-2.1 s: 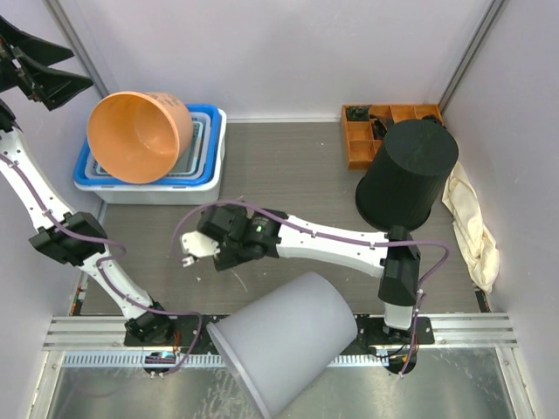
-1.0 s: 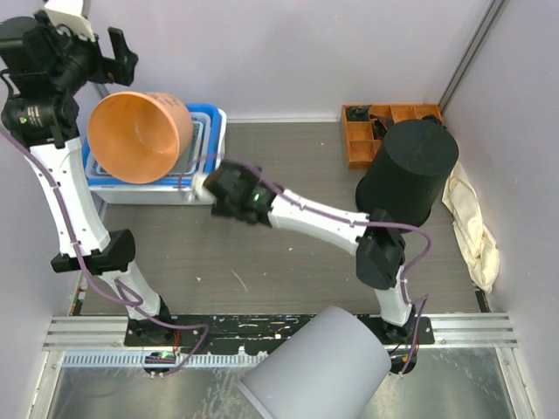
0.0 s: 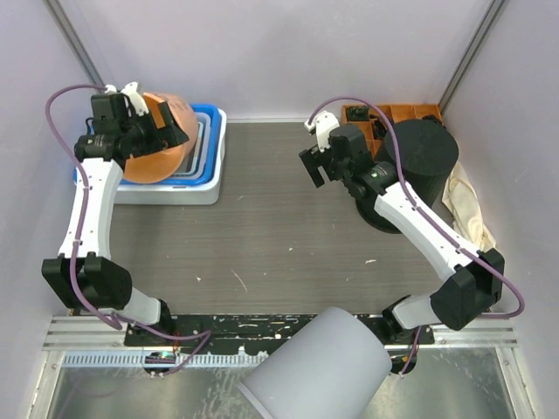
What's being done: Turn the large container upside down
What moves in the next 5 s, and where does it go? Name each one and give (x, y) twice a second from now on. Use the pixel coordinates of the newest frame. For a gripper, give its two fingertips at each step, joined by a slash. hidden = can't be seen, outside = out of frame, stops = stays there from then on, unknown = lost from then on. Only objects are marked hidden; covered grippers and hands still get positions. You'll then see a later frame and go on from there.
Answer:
orange capybara bucket: (146, 137) (142, 135) (138, 132) (139, 125) (200, 131) (253, 142) (260, 181) (266, 218) (255, 224) (241, 232) (228, 243)
large grey bucket: (315, 376) (310, 371) (304, 366) (296, 359) (288, 351) (281, 344) (280, 344) (279, 344) (279, 343) (277, 342) (282, 345)
left gripper: (188, 139)/(164, 103) (188, 147)/(164, 121) (188, 155)/(163, 139) (190, 154)/(165, 143) (210, 138)/(195, 135) (228, 128)/(221, 131) (234, 159)/(228, 163) (240, 190)/(234, 193) (229, 195)/(224, 199) (216, 200)/(211, 204) (208, 205)/(198, 211)
right gripper: (318, 186)/(332, 178) (326, 185)/(341, 178) (335, 185)/(350, 178) (344, 187)/(359, 180) (367, 179)/(385, 175) (385, 175)/(407, 173) (372, 178)/(393, 175) (357, 181)/(376, 176) (324, 197)/(343, 188) (293, 214)/(317, 205) (271, 225)/(296, 215)

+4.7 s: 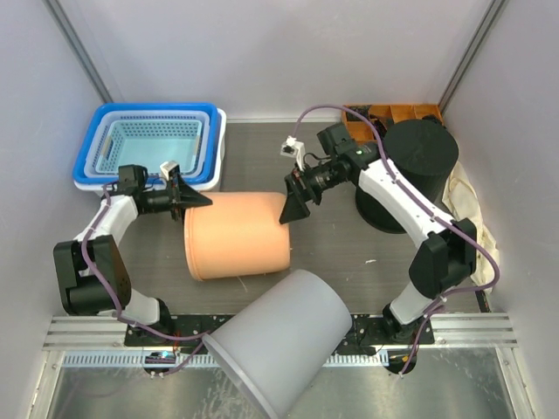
orange capybara bucket: (236, 235) (222, 248) (210, 260) (206, 266) (202, 271) (213, 263) (223, 253) (188, 246) (186, 242) (215, 231) (229, 228)
large grey bucket: (277, 341) (285, 348) (292, 354) (290, 352) (287, 350) (291, 353) (295, 356) (303, 361) (300, 359) (288, 350) (268, 333)
left gripper: (212, 202)/(207, 205) (204, 208)/(192, 214) (197, 214)/(179, 223) (194, 218)/(180, 224) (192, 221)/(182, 225) (200, 213)/(192, 216) (207, 204)/(201, 207) (165, 193)/(159, 198) (151, 192)/(145, 197) (155, 212)/(149, 215) (157, 228)/(152, 229)
right gripper: (280, 223)/(306, 214) (265, 226)/(290, 216) (254, 230)/(279, 219) (264, 231)/(290, 223) (275, 233)/(300, 228) (283, 235)/(307, 231) (292, 238)/(315, 235) (291, 241)/(311, 236) (286, 243)/(306, 236) (275, 243)/(296, 237) (276, 240)/(283, 228)

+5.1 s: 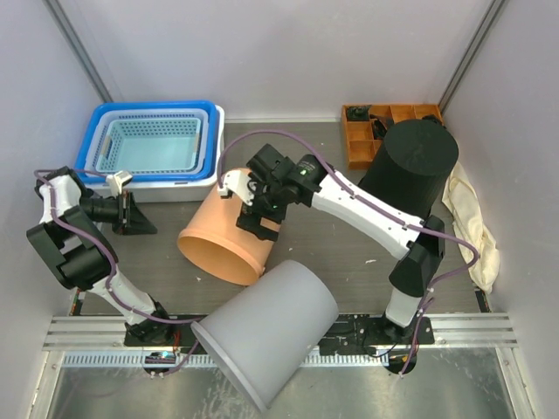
orange capybara bucket: (231, 228) (228, 228) (235, 228) (251, 229) (264, 225) (276, 220) (288, 214) (277, 185) (292, 155) (306, 137) (315, 133)
large grey bucket: (265, 331) (271, 337) (276, 341) (278, 343) (278, 345) (275, 347) (272, 349) (289, 366) (305, 375) (305, 375) (292, 367)
left gripper: (157, 230)/(152, 231) (170, 223)/(163, 220) (187, 224)/(181, 216) (215, 230)/(211, 215) (221, 234)/(216, 216) (213, 236)/(207, 217) (206, 239)/(198, 218) (202, 239)/(193, 218) (201, 237)/(189, 215) (197, 235)/(185, 213) (192, 233)/(180, 212)
right gripper: (276, 239)/(280, 226) (281, 237)/(286, 221) (284, 249)/(293, 232) (304, 246)/(314, 230) (310, 237)/(318, 222) (308, 225)/(312, 210) (305, 212)/(307, 198) (295, 203)/(299, 187) (309, 178)/(318, 164) (318, 161)/(329, 147) (320, 151)/(330, 137)

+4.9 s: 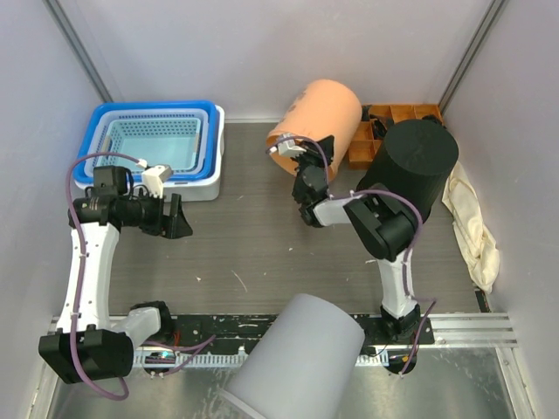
orange capybara bucket: (317, 130) (297, 155) (277, 180) (273, 187) (273, 190) (283, 182) (302, 165) (321, 148) (291, 146) (269, 143) (280, 160)
large grey bucket: (293, 368) (279, 359) (265, 350) (261, 348) stops
right gripper: (321, 150)/(332, 136) (313, 160)/(319, 147) (304, 171)/(306, 158) (313, 180)/(310, 167) (326, 188)/(318, 175) (325, 187)/(320, 176) (313, 177)/(316, 171) (300, 168)/(313, 166) (288, 164)/(301, 162) (287, 159)/(298, 158) (300, 176)/(311, 173)

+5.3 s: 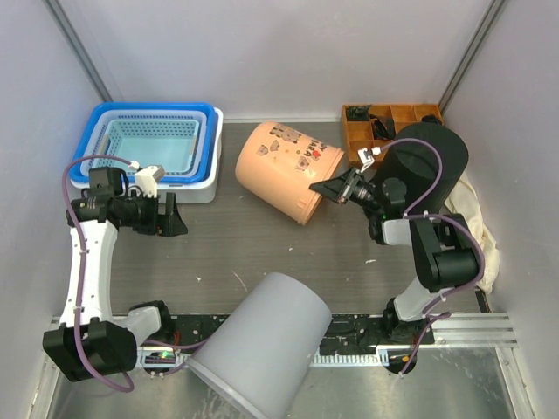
orange capybara bucket: (287, 171) (273, 171) (261, 172) (264, 167) (282, 160) (302, 164) (287, 162) (281, 162) (270, 162) (262, 156) (273, 151)
right gripper: (309, 187)/(320, 184) (296, 189)/(307, 186) (284, 195)/(295, 191) (287, 202)/(297, 197) (297, 205)/(307, 200) (299, 213)/(312, 207) (296, 212)/(313, 193) (298, 214)/(314, 189) (304, 220)/(318, 190) (312, 227)/(320, 193) (309, 228)/(313, 198)

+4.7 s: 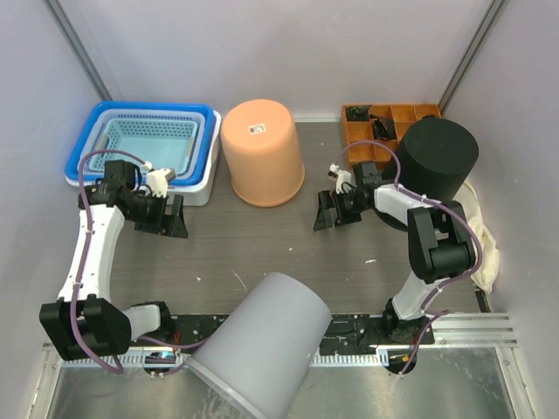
orange capybara bucket: (262, 153) (281, 150) (299, 147) (316, 145) (315, 142) (314, 138) (313, 127) stops
left gripper: (188, 237)/(182, 213) (181, 232)/(172, 205) (175, 227)/(162, 197) (169, 224)/(153, 190) (166, 225)/(150, 192) (166, 227)/(149, 194) (167, 229)/(147, 196) (170, 230)/(148, 197) (178, 196)/(172, 158) (188, 164)/(187, 123) (198, 152)/(195, 112)
right gripper: (314, 230)/(320, 196) (304, 226)/(309, 199) (294, 223)/(299, 203) (289, 215)/(293, 201) (313, 220)/(319, 205) (317, 218)/(325, 204) (304, 199)/(315, 186) (296, 231)/(304, 215) (300, 231)/(307, 216) (318, 193)/(334, 181) (317, 191)/(333, 179)

